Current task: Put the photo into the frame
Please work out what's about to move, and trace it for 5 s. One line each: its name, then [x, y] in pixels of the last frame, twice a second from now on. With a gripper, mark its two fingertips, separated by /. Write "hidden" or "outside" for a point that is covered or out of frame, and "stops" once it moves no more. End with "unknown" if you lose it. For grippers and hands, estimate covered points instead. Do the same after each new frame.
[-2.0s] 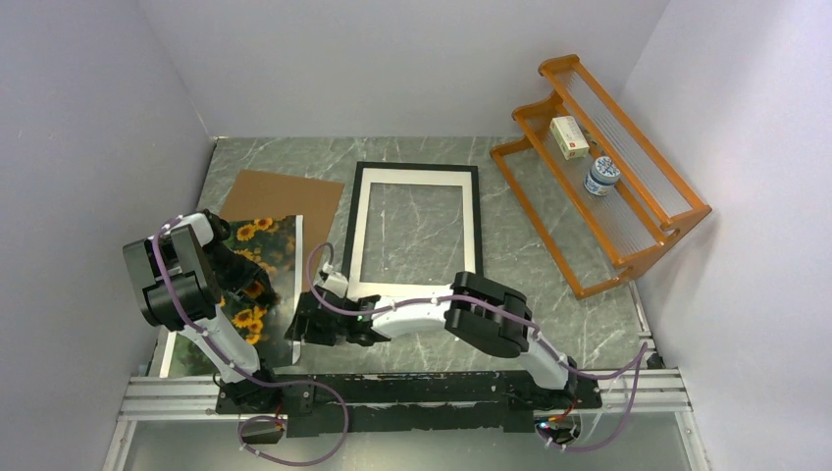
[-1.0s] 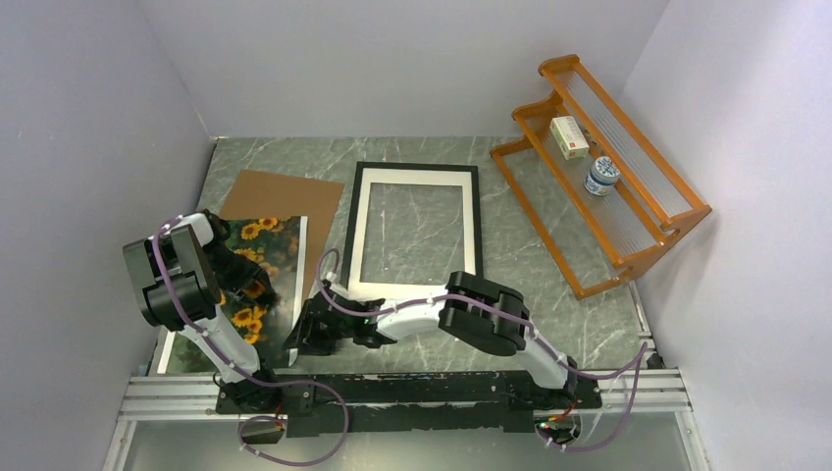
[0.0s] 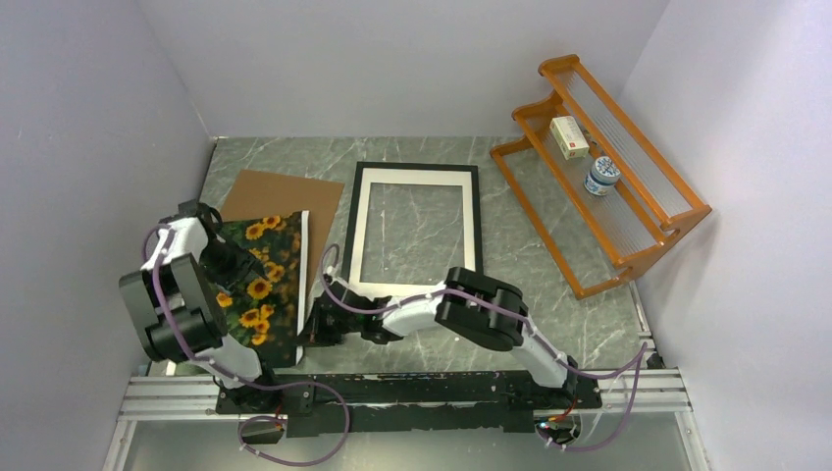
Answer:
sunflower photo: [246, 290] [271, 264] [290, 259] [289, 261] [302, 241] [335, 198] [371, 165] [389, 155] [397, 150] [399, 149] [403, 157]
robot's left gripper: [251, 296]/[265, 279] [256, 230]/[284, 208] [312, 221]/[342, 209] [314, 225]/[332, 217] [317, 206]/[317, 206] [330, 176]/[330, 176] [343, 168]/[343, 168] [347, 168]/[347, 168] [337, 162]/[337, 162] [334, 152]/[334, 152] [310, 161]/[343, 171]
robot's right gripper: [296, 342]/[296, 342] [311, 320]/[311, 320] [334, 319]/[334, 319] [332, 316]/[332, 316] [326, 323]/[353, 307] [395, 228]/[427, 215] [444, 156]/[469, 151] [446, 168]/[452, 143] [464, 188]/[461, 164] [464, 179]/[464, 179] [461, 171]/[461, 171]

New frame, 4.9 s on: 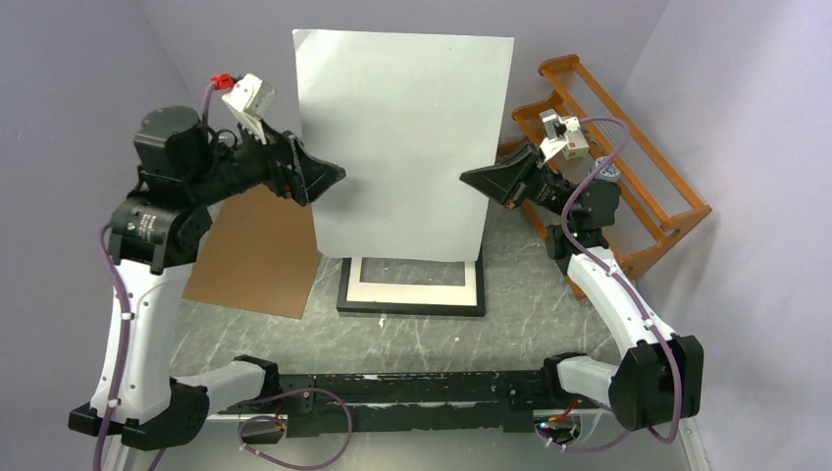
sunflower photo: [400, 148] [416, 199] [420, 216] [420, 222] [417, 223] [415, 220] [408, 215] [410, 225] [410, 228] stops
robot's left gripper: [314, 148]/[343, 167] [298, 214]/[333, 202] [320, 247]/[350, 233] [323, 249]/[352, 235] [319, 252]/[346, 237] [320, 252]/[343, 239] [310, 248]/[332, 234] [312, 248]/[336, 232] [330, 245]/[354, 229] [334, 249]/[356, 234] [334, 250]/[356, 236]
robot's right gripper: [462, 173]/[462, 173] [453, 191]/[453, 191] [462, 219]/[462, 219] [457, 218]/[457, 218] [445, 218]/[445, 218] [443, 212]/[443, 212] [434, 203]/[434, 203] [443, 216]/[443, 216] [450, 225]/[450, 225] [454, 229]/[454, 229] [451, 235]/[451, 235]

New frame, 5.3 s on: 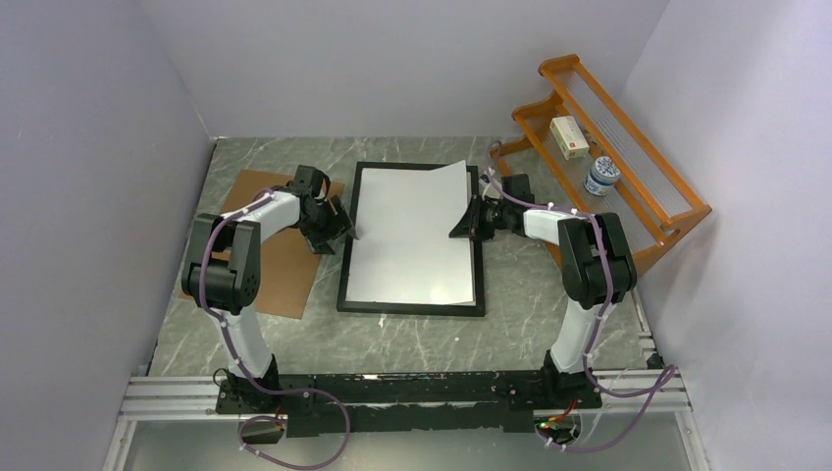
brown backing board: [268, 241] [268, 241] [268, 241] [268, 241] [270, 241] [273, 242] [281, 247] [282, 248] [285, 248] [289, 247] [294, 246]
robot's left gripper: [335, 251]/[357, 237] [333, 251]/[356, 237] [308, 225]/[334, 211] [208, 214]/[235, 192] [202, 235]/[228, 215] [208, 238]/[233, 218] [220, 258]/[245, 237] [215, 275]/[242, 254] [220, 278]/[244, 256] [222, 278]/[245, 257] [234, 284]/[255, 261]
robot's right gripper: [450, 234]/[453, 235] [454, 225]/[473, 232] [448, 219]/[467, 224] [352, 259]/[369, 263] [307, 290]/[324, 293] [308, 285]/[326, 286] [314, 271]/[332, 275] [325, 257]/[346, 264] [328, 258]/[350, 264] [327, 253]/[346, 261] [310, 243]/[328, 250]

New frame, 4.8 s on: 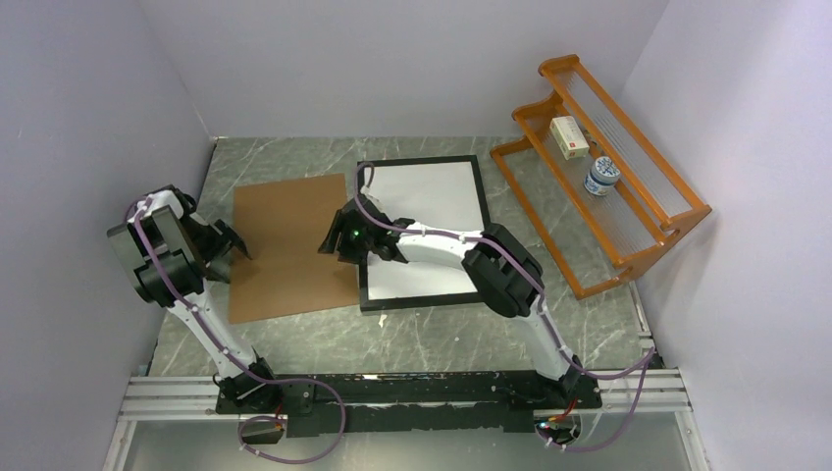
robot's left gripper: [230, 282]/[251, 259] [231, 287]/[255, 263] [229, 291]/[253, 266] [241, 291]/[264, 267] [239, 291]/[262, 266] [220, 280]/[244, 254] [227, 284]/[249, 258] [227, 274]/[243, 251] [226, 271]/[240, 248] [234, 271]/[246, 247] [233, 271]/[246, 242]
robot's right gripper: [320, 251]/[338, 258] [318, 242]/[339, 247] [333, 260]/[360, 262] [335, 262]/[362, 265] [335, 260]/[361, 265] [336, 259]/[362, 265] [335, 260]/[358, 266] [331, 260]/[350, 266] [331, 259]/[349, 264] [320, 246]/[337, 251] [341, 254]/[364, 259]

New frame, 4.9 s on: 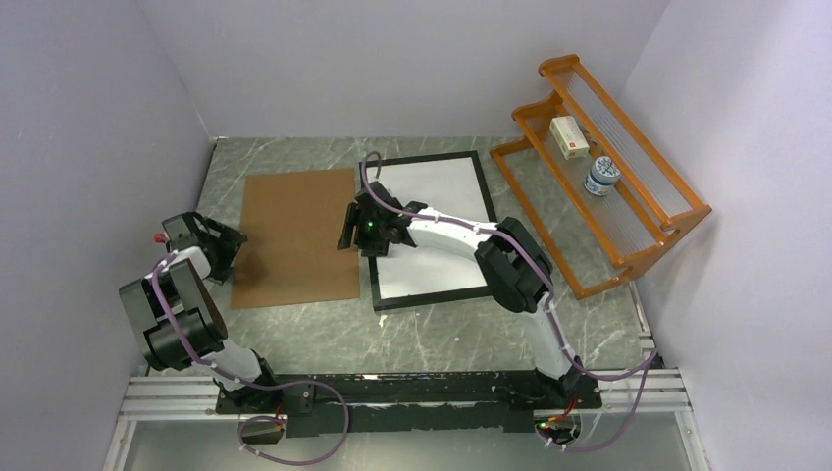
brown backing board: [298, 237] [299, 236] [299, 235] [300, 232] [298, 229] [296, 226] [309, 219] [324, 216] [336, 220] stops
robot's left gripper: [233, 270]/[247, 242] [232, 282]/[244, 252] [234, 292]/[243, 264] [234, 283]/[240, 260] [231, 281]/[236, 259] [232, 279]/[237, 257] [242, 273]/[250, 253] [269, 272]/[278, 252] [284, 280]/[293, 260] [279, 289]/[292, 263] [281, 270]/[293, 248]
robot's right gripper: [339, 248]/[361, 254] [340, 266]/[362, 272] [340, 270]/[362, 277] [338, 269]/[356, 276] [336, 266]/[353, 273] [335, 259]/[351, 265] [341, 246]/[357, 253] [372, 236]/[388, 244] [384, 235]/[404, 241] [387, 229]/[411, 232] [381, 228]/[402, 231]

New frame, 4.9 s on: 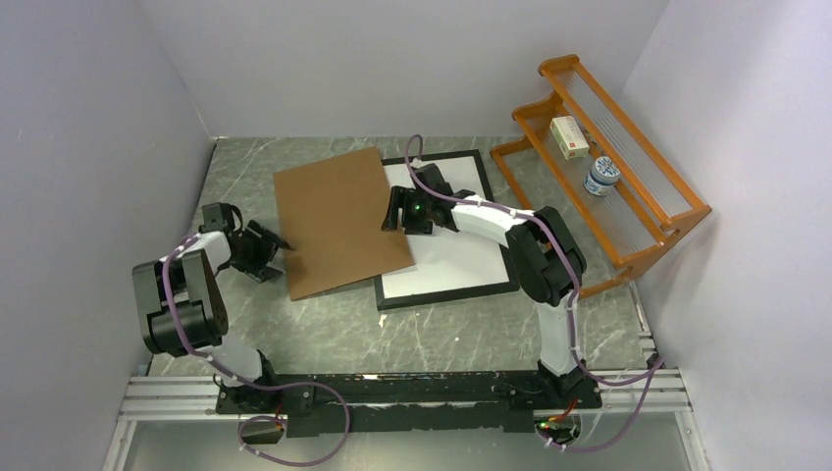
sunflower photo: [434, 225] [434, 225] [434, 225] [434, 225] [434, 225] [435, 224] [435, 224] [427, 230] [396, 251] [389, 254] [389, 254]
black picture frame: [434, 226] [434, 226] [434, 226] [434, 226] [434, 226] [435, 225] [435, 225] [427, 232] [396, 252] [389, 255] [389, 255]
brown backing board: [339, 220] [341, 215] [343, 211] [352, 204] [452, 159] [513, 157] [502, 173] [476, 184] [425, 208] [396, 227] [392, 233]
robot's left gripper: [280, 273]/[292, 250] [283, 262]/[293, 242] [286, 257]/[295, 238] [280, 261]/[293, 239] [312, 255]/[329, 238] [372, 262]/[388, 256] [372, 261]/[383, 257] [361, 263]/[369, 260] [329, 292]/[340, 287] [307, 285]/[329, 269] [286, 268]/[306, 248]
robot's right gripper: [383, 228]/[405, 231] [381, 222]/[396, 230] [366, 233]/[373, 238] [381, 229]/[381, 229] [460, 200]/[460, 200] [510, 222]/[511, 222] [507, 231]/[507, 231] [491, 236]/[491, 236] [456, 246]/[456, 246] [436, 258]/[436, 258] [428, 259]/[428, 259]

